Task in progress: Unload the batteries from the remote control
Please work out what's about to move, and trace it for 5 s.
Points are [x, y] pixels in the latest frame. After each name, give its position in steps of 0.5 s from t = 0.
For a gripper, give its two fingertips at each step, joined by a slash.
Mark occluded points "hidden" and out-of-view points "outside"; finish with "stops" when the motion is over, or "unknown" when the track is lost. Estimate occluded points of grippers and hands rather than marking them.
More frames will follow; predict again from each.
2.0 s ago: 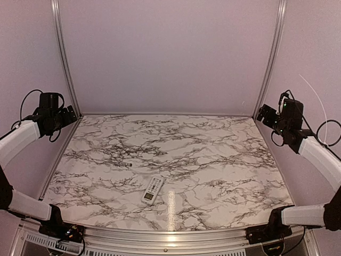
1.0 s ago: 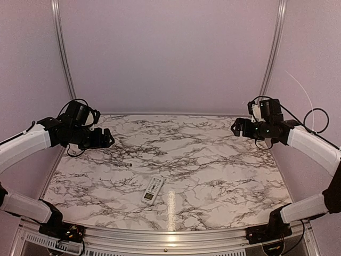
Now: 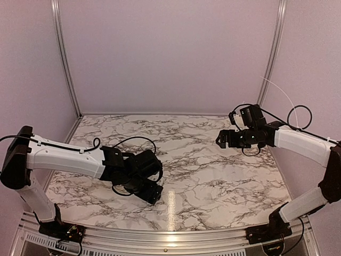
white remote control: hidden hidden hidden [162, 179] [172, 169] [182, 160] [185, 157] [186, 155] [186, 152] [188, 137] [186, 131]
robot's left gripper: [142, 189]/[159, 198] [137, 196]/[154, 202] [143, 197]/[154, 201] [146, 194]/[157, 200] [162, 173]/[172, 181] [170, 161]/[178, 171] [172, 160]/[179, 170] [171, 157]/[179, 169] [161, 142]/[176, 163] [151, 133]/[163, 159] [165, 131]/[173, 157]
robot's right gripper: [216, 141]/[234, 142] [216, 143]/[233, 142] [219, 145]/[236, 143] [219, 145]/[236, 143] [204, 138]/[216, 140] [196, 139]/[201, 146] [190, 148]/[193, 154] [189, 149]/[190, 151] [191, 144]/[193, 146] [194, 128]/[196, 131] [189, 127]/[191, 132]

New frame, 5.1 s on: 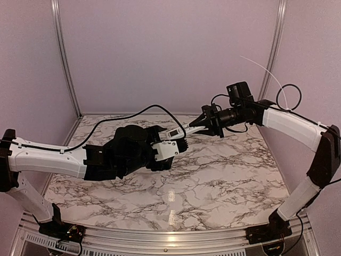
white remote control: [185, 131] [178, 137] [172, 138] [171, 137] [169, 138] [164, 142] [162, 146] [166, 152] [172, 155] [177, 155] [179, 147]
white battery cover: hidden hidden hidden hidden hidden hidden hidden [174, 153] [181, 154] [185, 153] [187, 145]
robot's left gripper: [166, 130]/[173, 155] [166, 130]/[173, 151] [165, 133]/[169, 146] [165, 133]/[167, 139] [163, 136]/[165, 142] [159, 141]/[161, 147] [158, 148]/[161, 153] [163, 158]/[165, 163] [173, 167]/[174, 170] [175, 166]/[177, 169] [178, 158]/[179, 160]
robot's right gripper: [189, 126]/[191, 131] [181, 134]/[183, 139] [172, 133]/[175, 139] [173, 131]/[175, 137] [172, 125]/[177, 138] [171, 118]/[180, 141] [179, 106]/[191, 124] [194, 112]/[207, 118] [194, 118]/[199, 110] [198, 128]/[192, 120] [193, 135]/[187, 130]

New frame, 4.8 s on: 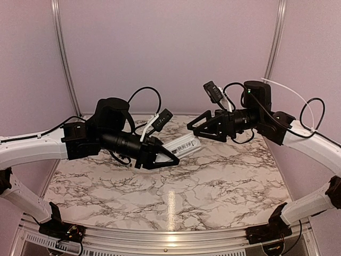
white remote control: [178, 148] [180, 145] [179, 141] [176, 135] [173, 119] [174, 115] [174, 115] [173, 116] [172, 118] [172, 121] [167, 129]
white battery cover: [187, 146] [188, 142] [186, 139] [184, 132] [181, 115] [182, 110] [182, 110] [182, 112] [180, 114] [180, 117] [175, 125]
robot's left gripper: [178, 160]/[178, 162] [180, 158]/[181, 160] [179, 153]/[180, 156] [164, 136]/[171, 153] [146, 115]/[157, 142] [160, 108]/[168, 135] [172, 112]/[175, 133] [172, 113]/[175, 131] [170, 114]/[174, 130] [169, 117]/[172, 132] [164, 129]/[167, 144]
robot's right gripper: [194, 133]/[188, 127] [188, 138]/[184, 135] [185, 139]/[184, 138] [182, 134]/[182, 133] [179, 113]/[180, 114] [182, 107]/[182, 111] [182, 109]/[182, 113] [182, 110]/[182, 114] [179, 113]/[180, 116] [177, 114]/[179, 123] [177, 106]/[184, 118]

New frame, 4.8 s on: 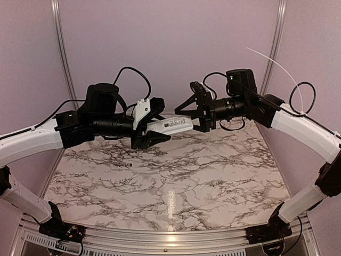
white remote control: [169, 126] [165, 134] [161, 140] [159, 140] [159, 141] [160, 140] [161, 140] [161, 140] [160, 141] [161, 140] [161, 138]
white battery cover: [177, 122] [172, 129] [167, 136] [166, 136] [165, 136] [167, 135] [167, 135] [167, 135] [167, 136] [167, 135] [168, 133]
robot's left gripper: [167, 123]/[170, 138] [160, 134]/[164, 147] [157, 138]/[162, 150] [155, 139]/[160, 151] [155, 140]/[160, 151] [158, 138]/[164, 148] [157, 138]/[163, 149] [157, 138]/[163, 149] [156, 139]/[163, 149] [156, 139]/[163, 149] [157, 136]/[163, 147]
robot's right gripper: [176, 111]/[180, 124] [183, 102]/[194, 113] [183, 103]/[196, 112] [174, 114]/[188, 121] [169, 118]/[179, 122] [164, 126]/[173, 129] [164, 128]/[173, 131] [164, 129]/[174, 132] [163, 130]/[172, 133] [159, 129]/[168, 133] [164, 121]/[174, 125]

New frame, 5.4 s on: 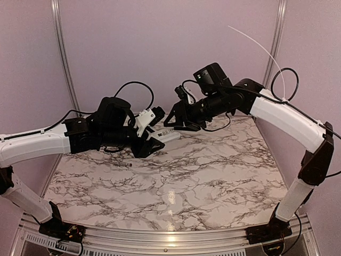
white remote control: [161, 137] [159, 139] [159, 139] [160, 140] [160, 140] [158, 142] [155, 142] [153, 141] [151, 139] stops
white battery cover: [168, 132] [166, 134] [166, 135] [167, 135] [167, 136] [165, 137] [162, 138] [159, 137] [158, 135] stops
robot's left gripper: [157, 136]/[164, 146] [155, 138]/[162, 148] [155, 139]/[162, 149] [156, 138]/[164, 148] [156, 139]/[164, 149] [155, 139]/[163, 150] [151, 141]/[158, 151] [149, 139]/[156, 150] [147, 137]/[154, 148] stops
robot's right gripper: [164, 125]/[174, 128] [164, 129]/[174, 131] [162, 130]/[172, 132] [163, 131]/[173, 133] [163, 134]/[173, 135] [161, 133]/[171, 135] [157, 133]/[166, 137] [156, 130]/[165, 134] [156, 127]/[164, 132] stops

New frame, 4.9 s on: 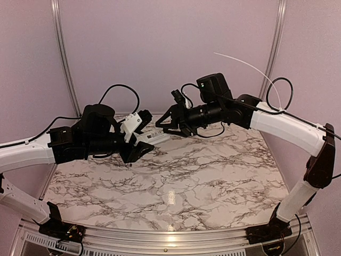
white remote control: [150, 139] [151, 139] [153, 139] [152, 140] [152, 140] [153, 134] [154, 131] [157, 133] [161, 134] [164, 132] [169, 131]
white battery cover: [157, 134] [157, 134] [158, 134] [157, 133] [155, 133] hidden hidden [169, 118] stops
robot's left gripper: [146, 137]/[154, 148] [146, 137]/[154, 148] [148, 137]/[155, 148] [147, 138]/[155, 150] [147, 138]/[154, 149] [148, 130]/[156, 141] [149, 131]/[157, 141] [151, 132]/[158, 144] [156, 133]/[162, 145] [159, 130]/[165, 142] [143, 115]/[160, 134]
robot's right gripper: [155, 125]/[162, 131] [156, 126]/[163, 131] [159, 124]/[164, 130] [159, 121]/[163, 128] [159, 119]/[162, 126] [158, 130]/[162, 137] [159, 131]/[163, 138] [172, 119]/[179, 129] [169, 122]/[173, 130] [171, 125]/[172, 128] [176, 123]/[178, 126]

